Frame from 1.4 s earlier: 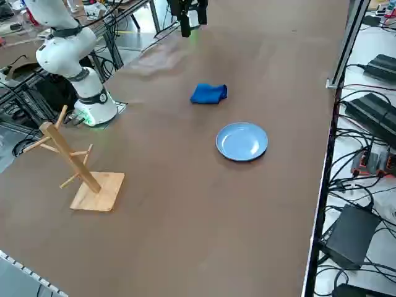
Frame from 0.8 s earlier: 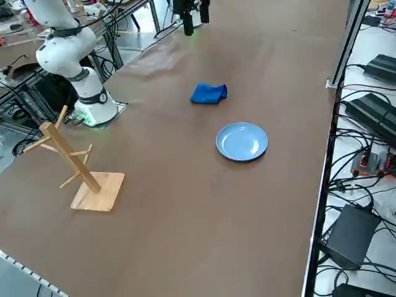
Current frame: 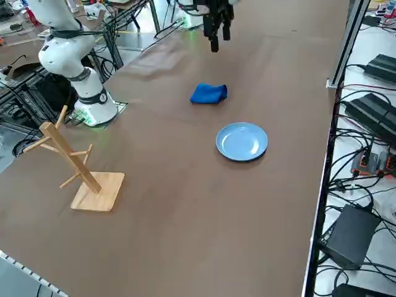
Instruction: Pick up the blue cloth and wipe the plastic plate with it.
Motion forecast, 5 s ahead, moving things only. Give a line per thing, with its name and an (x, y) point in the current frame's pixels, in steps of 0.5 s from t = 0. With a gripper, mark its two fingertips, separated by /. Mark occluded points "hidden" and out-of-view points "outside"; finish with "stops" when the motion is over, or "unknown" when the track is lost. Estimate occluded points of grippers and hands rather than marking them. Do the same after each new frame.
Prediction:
gripper: (215, 51)/(227, 40) (217, 66)/(228, 56) (213, 79)/(223, 69) (213, 84)/(222, 75) (212, 89)/(221, 80) (210, 87)/(218, 78) (209, 90)/(218, 81) (209, 93)/(217, 84) (211, 93)/(216, 87) (213, 92)/(214, 90) (219, 90)/(219, 90)

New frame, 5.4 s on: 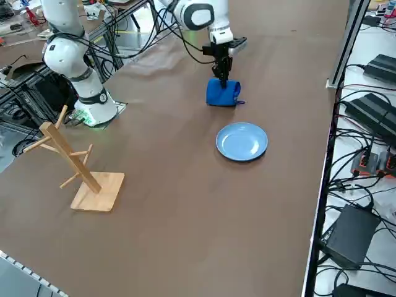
blue cloth: (223, 93) (227, 93) (232, 92) (235, 101) (237, 119) (239, 137) (237, 139) (236, 141) (234, 143) stops
gripper: (226, 87)/(226, 86) (230, 82)/(230, 82) (235, 74)/(235, 74) (242, 92)/(243, 91) (243, 114)/(244, 113) (242, 128)/(242, 127) (238, 130)/(238, 130) (238, 136)/(238, 136) (237, 139)/(238, 138) (236, 141)/(237, 141) (236, 143)/(236, 142)

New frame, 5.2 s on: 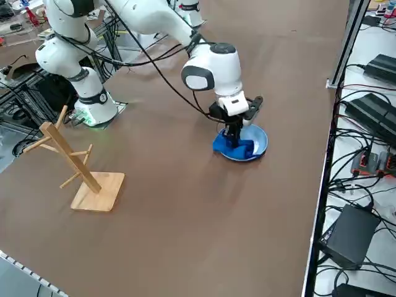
blue cloth: (233, 145) (236, 143) (239, 140) (244, 140) (249, 140) (246, 144) (243, 148) (238, 141) (235, 135) (241, 135) (242, 142)
gripper: (236, 146)/(237, 145) (238, 145)/(238, 144) (242, 136)/(243, 136) (250, 131)/(250, 131) (255, 135)/(256, 135) (253, 148)/(253, 147) (247, 153)/(248, 152) (238, 143)/(238, 142) (238, 134)/(238, 133) (249, 132)/(249, 131) (251, 140)/(252, 140)

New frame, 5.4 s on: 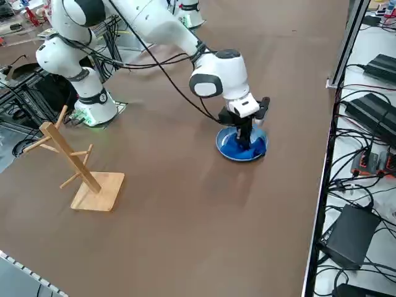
blue cloth: (244, 147) (242, 147) (239, 143) (236, 140) (240, 142) (245, 144) (246, 144) (244, 141) (241, 139) (246, 140) (250, 142)
gripper: (248, 149)/(249, 149) (246, 150)/(247, 150) (241, 144)/(242, 143) (241, 140)/(241, 139) (249, 138)/(249, 137) (255, 141)/(255, 140) (253, 149)/(253, 148) (250, 147)/(251, 147) (247, 139)/(248, 139) (250, 135)/(251, 135) (257, 142)/(257, 141)

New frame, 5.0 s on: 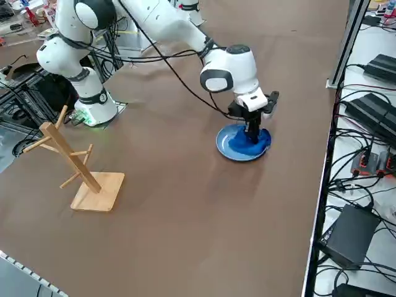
blue cloth: (250, 142) (246, 142) (243, 142) (242, 139) (244, 135) (245, 139) (245, 142) (244, 142) (242, 137) (244, 142) (246, 140)
gripper: (257, 142)/(257, 141) (255, 149)/(255, 148) (250, 147)/(250, 146) (247, 137)/(247, 137) (250, 136)/(251, 135) (255, 142)/(255, 142) (254, 146)/(254, 145) (247, 143)/(248, 143) (248, 138)/(248, 137) (251, 139)/(251, 139) (248, 149)/(248, 148)

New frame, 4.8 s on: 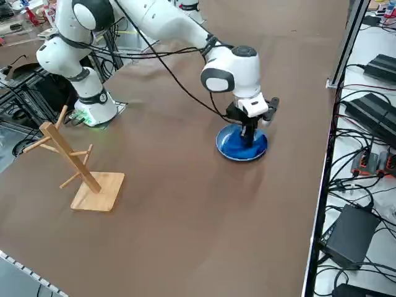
blue cloth: (245, 144) (247, 137) (249, 129) (247, 107) (243, 79) (231, 81) (219, 82) (212, 86) (210, 93) (209, 96) (209, 96)
gripper: (250, 145)/(251, 145) (248, 145)/(248, 145) (253, 126)/(253, 126) (255, 98)/(255, 98) (248, 72)/(248, 71) (234, 63)/(234, 63) (221, 72)/(222, 72) (214, 79)/(214, 79) (210, 84)/(212, 82) (215, 85)/(221, 77) (226, 95)/(234, 85)

